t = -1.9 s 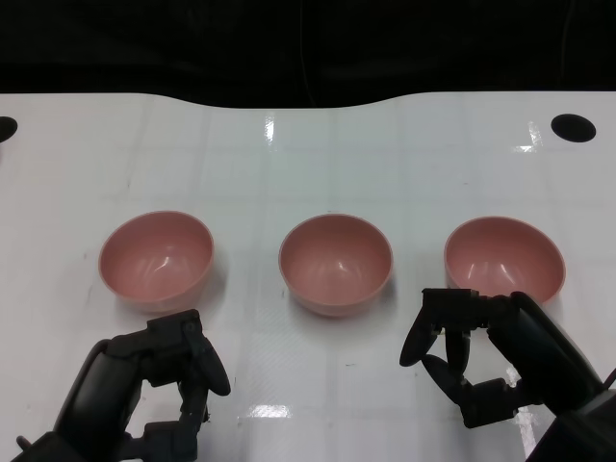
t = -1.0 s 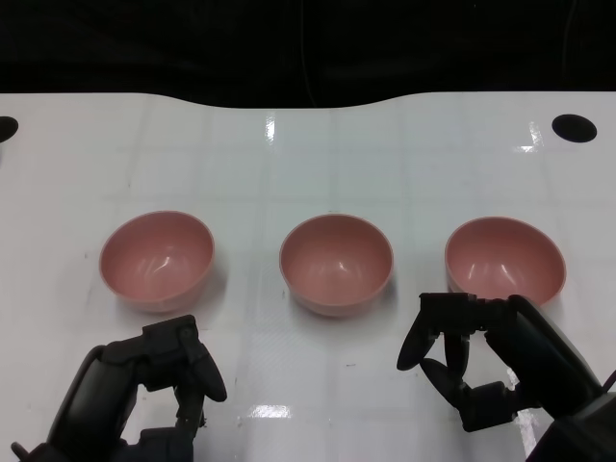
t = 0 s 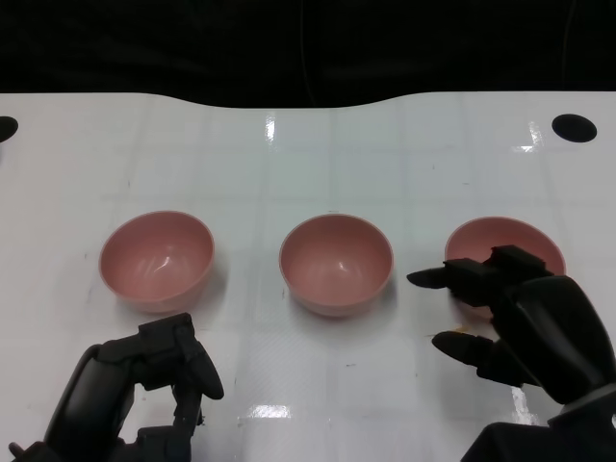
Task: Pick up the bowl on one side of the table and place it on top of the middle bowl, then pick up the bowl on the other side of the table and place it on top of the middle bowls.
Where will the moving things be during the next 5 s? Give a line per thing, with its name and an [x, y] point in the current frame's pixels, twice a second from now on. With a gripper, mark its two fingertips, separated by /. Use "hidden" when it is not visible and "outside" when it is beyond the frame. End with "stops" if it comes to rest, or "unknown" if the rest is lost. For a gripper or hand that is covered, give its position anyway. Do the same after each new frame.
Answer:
pink bowl: [504, 269] [504, 269] [504, 269] [504, 269] [499, 264] [470, 239] [442, 213] [407, 196] [351, 216] [336, 244] [336, 247]
left gripper: [193, 384]/[219, 398] [195, 382]/[222, 396] [197, 381]/[224, 396] [201, 382]/[228, 396] [203, 382]/[231, 396] [205, 384]/[233, 398] [206, 386]/[234, 399] [207, 388]/[235, 401] [208, 390]/[236, 404] [211, 393]/[239, 406] [213, 394]/[241, 408]
right gripper: [432, 340]/[407, 277] [453, 340]/[433, 248] [465, 340]/[450, 250] [473, 338]/[461, 273] [473, 332]/[466, 287] [446, 306]/[442, 266] [418, 280]/[418, 245] [386, 264]/[389, 232] [342, 285]/[341, 250] [328, 311]/[321, 276] [324, 314]/[306, 266]

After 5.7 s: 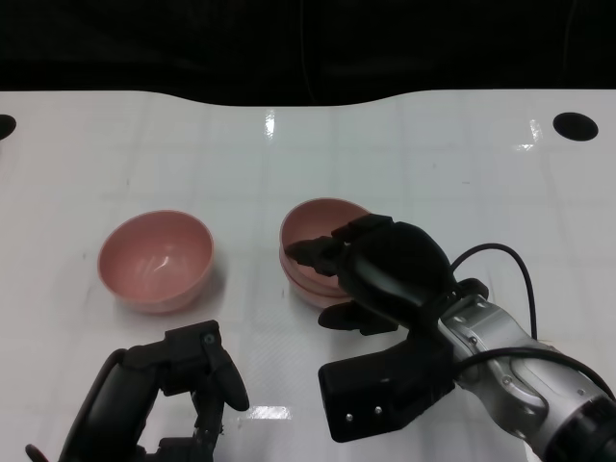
pink bowl: [157, 262] [157, 262] [157, 262] [157, 262] [157, 262] [157, 262] [157, 262] [157, 262] [157, 262] [156, 261] [154, 242]
left gripper: [216, 396]/[244, 409] [216, 395]/[244, 408] [216, 391]/[244, 404] [213, 380]/[242, 380] [211, 370]/[239, 355] [215, 368]/[237, 304] [204, 352]/[217, 254] [192, 331]/[198, 239] [185, 336]/[186, 270] [182, 325]/[185, 282] [192, 292]/[198, 261]
right gripper: [319, 320]/[285, 251] [334, 323]/[301, 236] [381, 346]/[346, 242] [409, 346]/[378, 300] [437, 346]/[411, 358] [441, 347]/[420, 369] [438, 349]/[418, 371] [436, 352]/[416, 374] [434, 354]/[414, 376] [429, 358]/[410, 380] [428, 359]/[409, 381]

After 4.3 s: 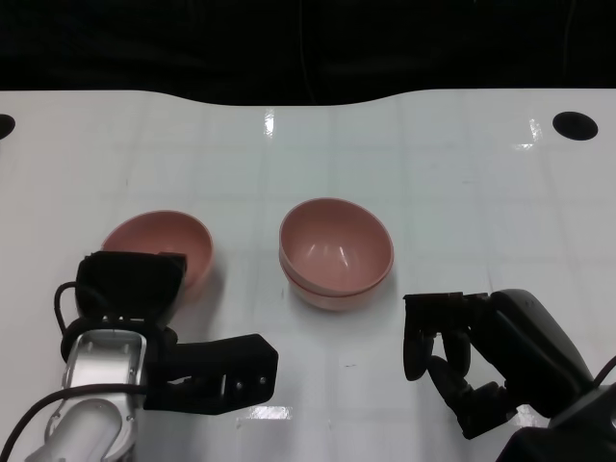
pink bowl: [157, 262] [155, 259] [153, 216] [195, 175] [269, 177] [317, 188] [334, 216] [352, 244] [352, 242] [341, 243] [337, 247]
left gripper: [177, 335]/[178, 284] [190, 309]/[196, 278] [196, 268]/[200, 236] [233, 233]/[238, 200] [290, 247]/[288, 218] [320, 261]/[321, 231] [312, 264]/[320, 236] [304, 267]/[319, 241] [294, 260]/[316, 234] [283, 264]/[309, 244] [274, 281]/[303, 254]

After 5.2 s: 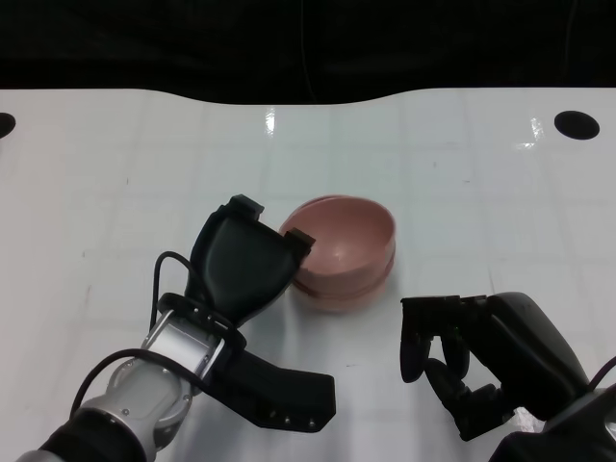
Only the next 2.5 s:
left gripper: [271, 288]/[302, 254] [274, 289]/[329, 190] [284, 314]/[306, 194] [262, 337]/[272, 256] [223, 364]/[247, 335] [201, 382]/[234, 379]
right gripper: [427, 360]/[408, 382] [427, 360]/[408, 382] [427, 359]/[408, 380] [427, 359]/[408, 381] [432, 365]/[411, 386] [438, 373]/[418, 391]

